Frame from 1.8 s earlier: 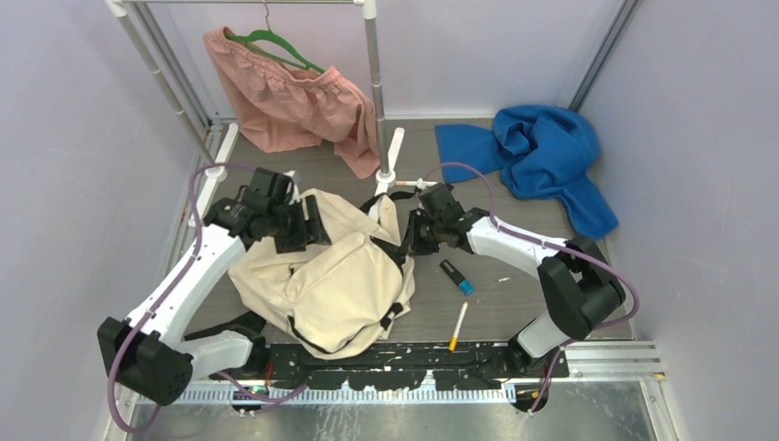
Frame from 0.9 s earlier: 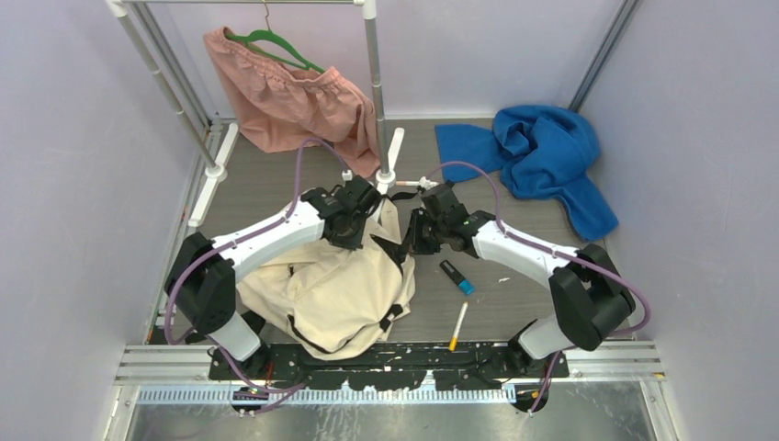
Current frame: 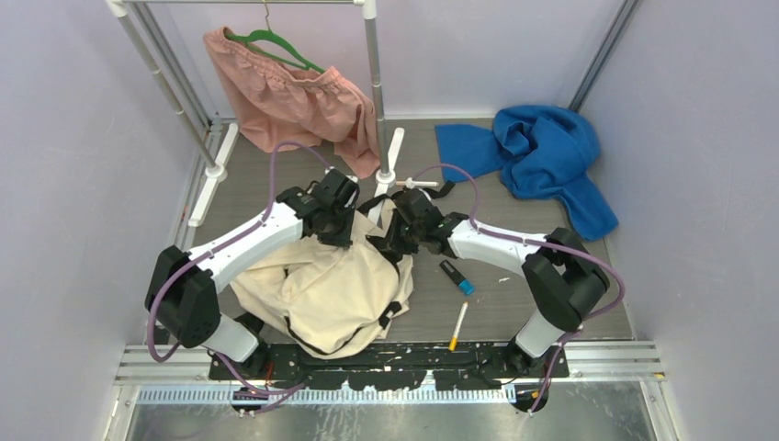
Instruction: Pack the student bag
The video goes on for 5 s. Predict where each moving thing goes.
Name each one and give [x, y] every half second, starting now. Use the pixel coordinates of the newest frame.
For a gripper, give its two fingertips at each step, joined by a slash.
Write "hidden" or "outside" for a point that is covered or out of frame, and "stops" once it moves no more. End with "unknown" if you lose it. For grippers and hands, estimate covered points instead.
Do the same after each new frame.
robot's left gripper: [345, 245]/[346, 245] [346, 246]/[347, 246] [346, 246]/[347, 246] [346, 246]/[347, 246] [346, 246]/[347, 246] [346, 247]/[347, 247] [346, 248]/[348, 248] [347, 247]/[348, 247] [351, 242]/[353, 242] [360, 236]/[384, 237] [378, 237]/[393, 236]
robot's right gripper: [381, 247]/[384, 247] [377, 232]/[388, 237] [359, 235]/[373, 242] [357, 236]/[368, 245] [365, 234]/[369, 238] [369, 233]/[374, 239] [374, 235]/[374, 235] [384, 238]/[384, 238] [400, 250]/[400, 250] [406, 251]/[406, 251] [407, 251]/[407, 252]

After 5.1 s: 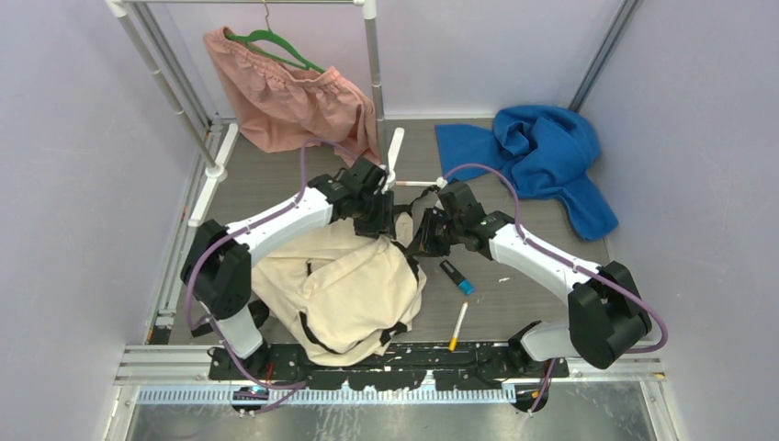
robot's left gripper: [382, 237]/[396, 237] [374, 214]/[387, 211] [381, 241]/[398, 238] [386, 244]/[400, 240] [392, 245]/[393, 245] [381, 236]/[381, 236] [366, 212]/[367, 211] [375, 257]/[380, 256] [355, 262]/[375, 263] [375, 304]/[398, 324] [386, 301]/[396, 310]
robot's right gripper: [407, 252]/[407, 252] [407, 253]/[407, 253] [407, 252]/[407, 253] [407, 253]/[407, 253] [409, 257]/[409, 257] [414, 266]/[414, 266] [415, 278]/[415, 279] [413, 277]/[413, 277] [434, 280]/[445, 281] [426, 274]/[442, 276] [428, 272]/[445, 275]

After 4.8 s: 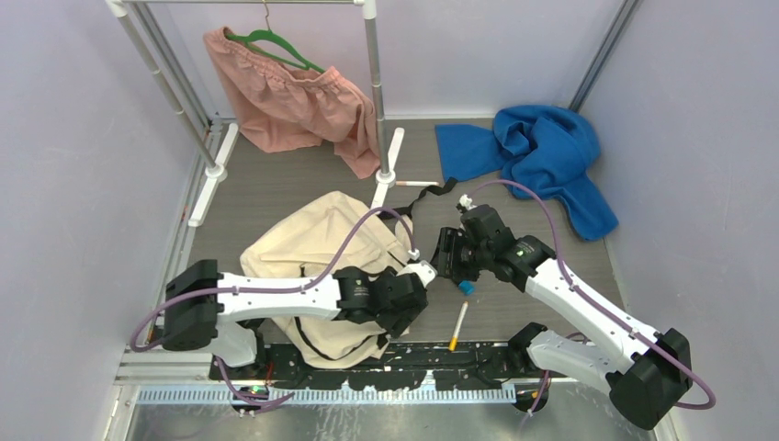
robot's left gripper: [383, 304]/[402, 323] [380, 289]/[381, 289] [390, 295]/[391, 296] [389, 293]/[392, 294] [383, 277]/[398, 280] [388, 275]/[402, 276] [390, 274]/[407, 275] [394, 268]/[414, 263] [400, 259]/[415, 254] [404, 254]/[405, 254] [403, 240]/[404, 240]
robot's right gripper: [426, 272]/[443, 275] [423, 272]/[439, 275] [407, 262]/[420, 266] [409, 275]/[415, 277] [411, 275]/[416, 277] [410, 272]/[420, 277] [418, 271]/[418, 271] [422, 276]/[422, 276] [422, 277]/[422, 278] [424, 279]/[424, 279] [417, 276]/[417, 276]

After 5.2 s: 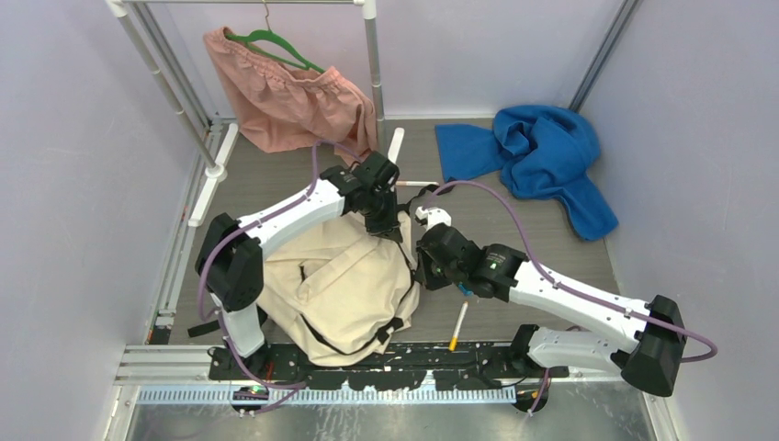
cream backpack with black zipper: [335, 279] [333, 279] [332, 280] [333, 283] [335, 283] [337, 279] [334, 260] [332, 252] stops
robot's left gripper: [398, 238]/[399, 237] [393, 235]/[394, 234] [386, 229]/[387, 229] [394, 209]/[398, 209] [335, 269]/[356, 269] [319, 289]/[326, 288] [321, 244]/[327, 243] [315, 243]/[329, 241] [340, 295]/[350, 297] [349, 303]/[359, 305] [333, 292]/[355, 298]
robot's right gripper: [417, 278]/[417, 278] [408, 287]/[408, 287] [404, 304]/[404, 304] [418, 294]/[433, 291] [403, 285]/[424, 285] [414, 268]/[415, 268] [403, 253]/[408, 254] [407, 255]/[417, 255] [407, 302]/[410, 302] [387, 288]/[391, 287] [371, 270]/[376, 270]

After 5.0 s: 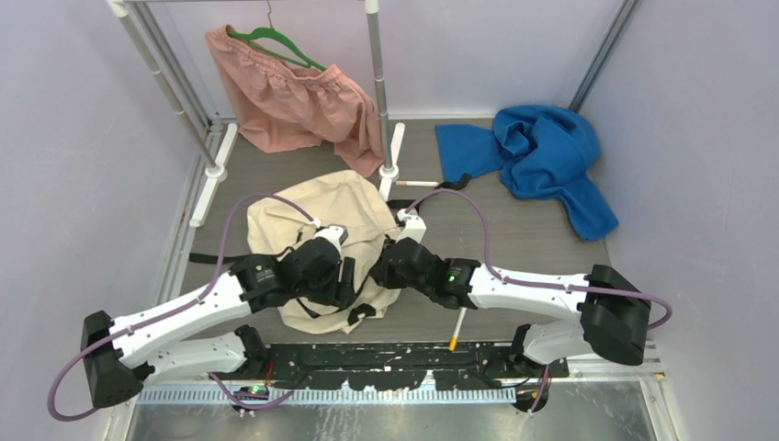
robot's left gripper: [332, 291]/[354, 297] [337, 287]/[348, 291] [332, 258]/[333, 259] [333, 254]/[334, 254] [337, 253]/[338, 253] [340, 252]/[341, 252] [342, 253]/[343, 253] [341, 251]/[342, 251] stops
robot's right gripper: [371, 270]/[376, 270] [374, 266]/[380, 267] [370, 276]/[377, 276] [348, 267]/[360, 265] [360, 271]/[381, 268] [362, 289]/[380, 280] [373, 289]/[373, 289] [378, 287]/[378, 287] [354, 287]/[372, 270] [363, 280]/[371, 272] [368, 283]/[368, 283]

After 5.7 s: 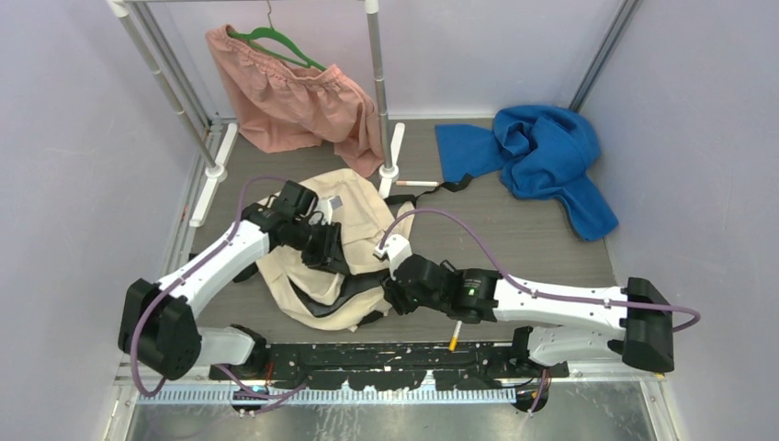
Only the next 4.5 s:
robot's left gripper: [341, 272]/[349, 272] [350, 273]/[367, 277] [376, 262]/[391, 266] [381, 276]/[388, 278] [382, 274]/[389, 275] [397, 272]/[407, 275] [391, 284]/[403, 286] [403, 282]/[422, 282] [405, 278]/[420, 276] [400, 273]/[416, 269]
robot's right gripper: [385, 296]/[393, 288] [412, 259]/[428, 256] [405, 265]/[420, 266] [404, 272]/[404, 272] [404, 279]/[417, 279] [417, 230]/[427, 239] [398, 246]/[399, 247] stops

